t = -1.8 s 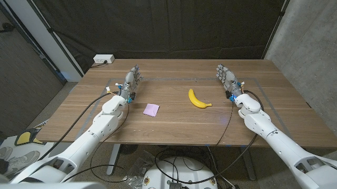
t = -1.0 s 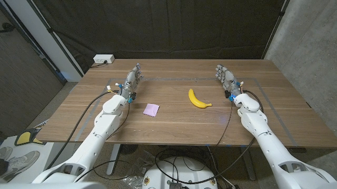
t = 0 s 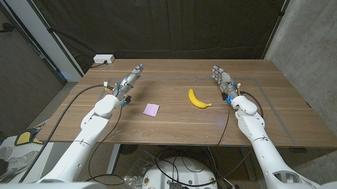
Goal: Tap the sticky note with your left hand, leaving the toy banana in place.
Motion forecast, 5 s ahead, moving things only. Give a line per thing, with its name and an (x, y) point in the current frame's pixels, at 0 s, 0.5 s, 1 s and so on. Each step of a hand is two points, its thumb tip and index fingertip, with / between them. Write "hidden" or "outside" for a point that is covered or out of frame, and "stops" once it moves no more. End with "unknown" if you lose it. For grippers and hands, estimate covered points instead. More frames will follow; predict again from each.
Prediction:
left robot hand: (140, 76)/(142, 65) (144, 76)/(145, 67) (148, 77)/(148, 70) (152, 82)/(153, 75) (156, 89)/(158, 83) (159, 95)/(160, 92) (159, 101)/(159, 99) (159, 104)/(157, 104) (159, 107)/(154, 108) (159, 108)/(153, 110) (159, 109)/(152, 112)

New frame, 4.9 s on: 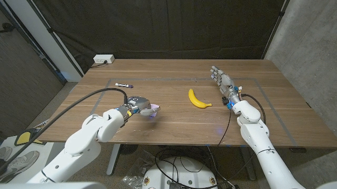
purple sticky note: (151, 110) (151, 110) (151, 110) (151, 109) (152, 109) (152, 109) (153, 110) (161, 111) stops
left robot hand: (159, 109)/(152, 112) (159, 111)/(151, 113) (158, 112)/(151, 114) (157, 113)/(149, 116) (156, 114)/(148, 118) (156, 113)/(146, 118) (158, 112)/(147, 118) (166, 111)/(154, 118) (168, 108)/(159, 115) (168, 104)/(162, 112) (169, 104)/(162, 113)

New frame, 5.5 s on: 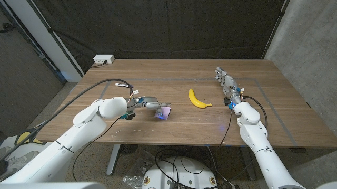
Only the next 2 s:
robot's left hand: (166, 111) (166, 113) (165, 114) (165, 113) (167, 104)

